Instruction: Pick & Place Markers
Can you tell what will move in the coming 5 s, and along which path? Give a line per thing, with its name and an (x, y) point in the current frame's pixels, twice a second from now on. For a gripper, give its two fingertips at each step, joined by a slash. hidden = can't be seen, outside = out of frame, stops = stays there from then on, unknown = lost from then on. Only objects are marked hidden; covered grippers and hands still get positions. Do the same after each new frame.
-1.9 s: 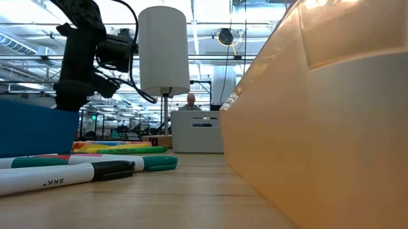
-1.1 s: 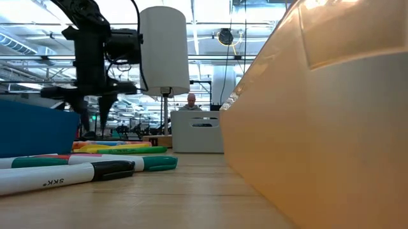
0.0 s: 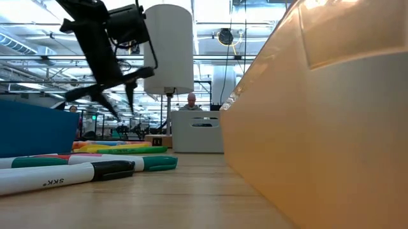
robot's left gripper: (121, 122)/(134, 117) (90, 128)/(102, 124) (91, 125)/(98, 120) (79, 133)/(84, 131) (84, 139)/(88, 138) (86, 139)/(91, 138) (86, 139)/(92, 138) (81, 137)/(87, 139) (78, 133)/(86, 135) (65, 130)/(73, 132) (60, 126)/(68, 129)

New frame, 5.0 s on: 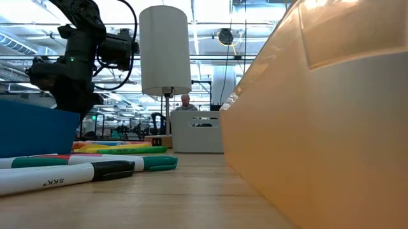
orange highlighter: (87, 146) (87, 146) (87, 146) (87, 146) (87, 146) (84, 146) (88, 142) (114, 100) (137, 79) (152, 144) (152, 145)
robot's left gripper: (60, 126)/(68, 129) (58, 125)/(67, 128) (48, 122)/(58, 127) (57, 126)/(71, 126) (63, 150)/(75, 147) (65, 153)/(74, 150) (76, 145)/(79, 145) (115, 109)/(119, 107) (143, 65)/(148, 62) (137, 67)/(150, 54) (96, 110)/(110, 103)

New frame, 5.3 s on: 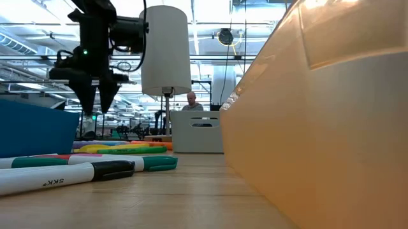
purple highlighter: (89, 145) (88, 145) (86, 145) (84, 143) (89, 134) (126, 98) (164, 61) (195, 34) (211, 20) stops
robot's left gripper: (85, 116)/(101, 114) (79, 127)/(94, 125) (76, 154)/(90, 150) (78, 153)/(83, 152) (97, 135)/(102, 134) (134, 100)/(139, 97) (169, 56)/(172, 53) (197, 51)/(201, 48) (213, 28)/(215, 24) (212, 33)/(214, 29) (210, 37)/(213, 34)
robot's right gripper: (317, 57)/(314, 61) (317, 57)/(314, 61) (317, 57)/(314, 61) (317, 57)/(314, 61) (317, 57)/(314, 61) (317, 57)/(314, 61) (317, 57)/(314, 61) (317, 57)/(314, 61) (317, 57)/(314, 61) (318, 39)/(315, 45) (322, 18)/(317, 28)

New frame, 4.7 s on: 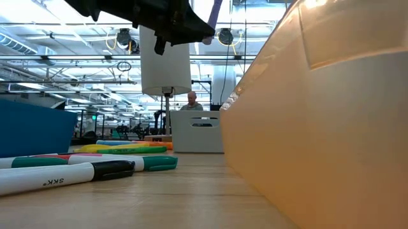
purple highlighter: (214, 20) (214, 20) (213, 20) (212, 21) (211, 22) (211, 22) (211, 22) (211, 22) (213, 25) (242, 44) hidden
robot's left gripper: (211, 35)/(213, 32) (211, 35)/(214, 31) (211, 36)/(213, 33) (211, 37)/(213, 34) (209, 41)/(211, 37) (209, 40)/(212, 36) (210, 40)/(212, 36) (207, 40)/(215, 31) (204, 43)/(218, 26) stops
robot's right gripper: (321, 24)/(316, 32) (309, 41)/(309, 48) (250, 51)/(253, 58) (214, 17)/(215, 31) (220, 9)/(216, 34) (200, 20)/(201, 38) (200, 22)/(200, 28) (201, 19)/(200, 22) (200, 24)/(200, 27) (235, 52)/(235, 53) (281, 113)/(283, 112)

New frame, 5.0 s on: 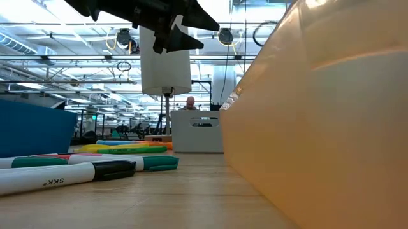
orange highlighter: (152, 146) (152, 146) (152, 146) (152, 146) (152, 146) (152, 146) (152, 146) (152, 146) (151, 146) (147, 146) (142, 146)
blue highlighter: (117, 144) (117, 144) (117, 144) (117, 144) (117, 144) (117, 144) (117, 144) (117, 144) (114, 144) (103, 145) (92, 145)
robot's left gripper: (204, 44)/(218, 26) (204, 42)/(219, 25) (185, 86)/(197, 78) (116, 115)/(135, 116) (109, 126)/(126, 130) (115, 116)/(115, 127) (92, 127)/(83, 143) (95, 129)/(91, 141) (119, 139)/(119, 140) (117, 148)/(117, 148) (93, 123)/(93, 123)
robot's right gripper: (281, 113)/(283, 112) (293, 130)/(298, 129) (288, 121)/(296, 120) (273, 94)/(280, 96) stops

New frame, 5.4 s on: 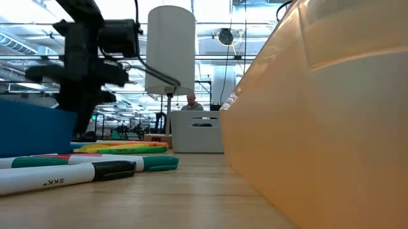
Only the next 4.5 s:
blue highlighter: (83, 146) (82, 146) (80, 146) (79, 146) (79, 147) stops
white marker with green cap: (31, 163) (35, 163) (40, 163) stops
robot's left gripper: (80, 134)/(78, 134) (79, 151)/(78, 151) (83, 146)/(82, 146) (62, 142)/(60, 142) (71, 143)/(63, 143) (70, 142)/(56, 144) (75, 136)/(65, 137) (57, 154)/(48, 156) (62, 158)/(61, 158) (66, 152)/(66, 152)

